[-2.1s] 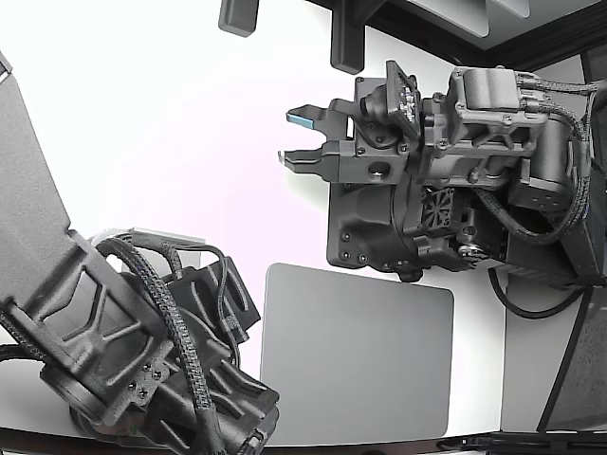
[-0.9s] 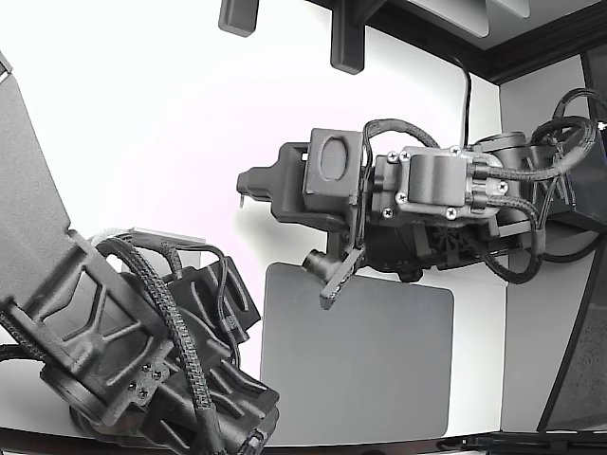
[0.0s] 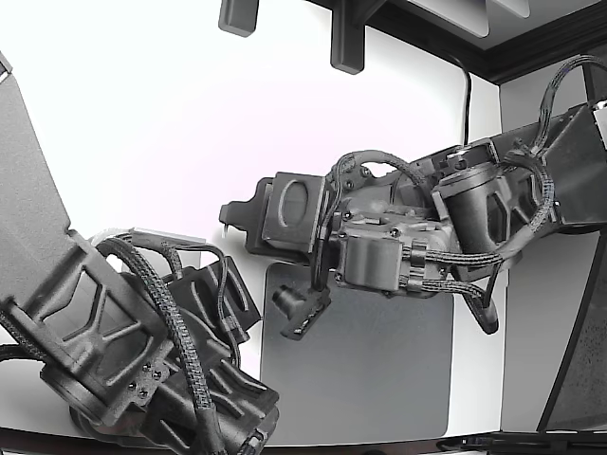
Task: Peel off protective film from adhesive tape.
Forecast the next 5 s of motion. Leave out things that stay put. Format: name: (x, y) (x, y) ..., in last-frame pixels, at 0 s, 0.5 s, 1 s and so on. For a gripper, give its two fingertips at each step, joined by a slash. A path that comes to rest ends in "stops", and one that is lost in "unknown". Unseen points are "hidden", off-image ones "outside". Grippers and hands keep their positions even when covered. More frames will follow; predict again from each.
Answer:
right gripper: (221, 213)/(225, 220) (216, 220)/(221, 227) (212, 225)/(217, 231) (210, 226)/(215, 232) (210, 227)/(214, 233) (209, 228)/(214, 234) (209, 228)/(213, 235) stops

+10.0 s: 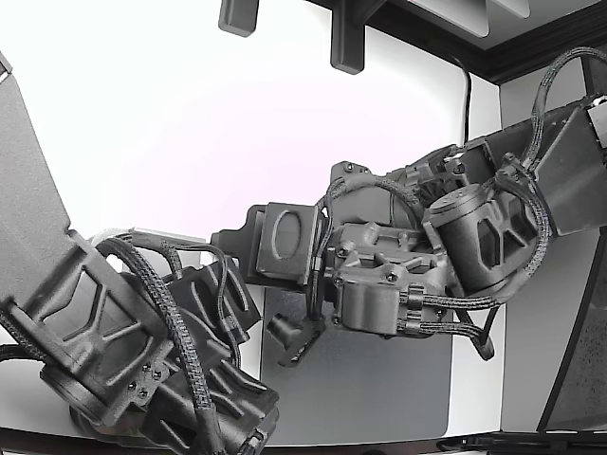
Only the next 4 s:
right gripper: (212, 241)/(213, 244) (212, 243)/(213, 246) (211, 245)/(212, 247) (211, 243)/(213, 247) (216, 241)/(218, 246) (221, 239)/(223, 246) (278, 163)/(280, 187) (330, 96)/(316, 145) (285, 130)/(282, 174)

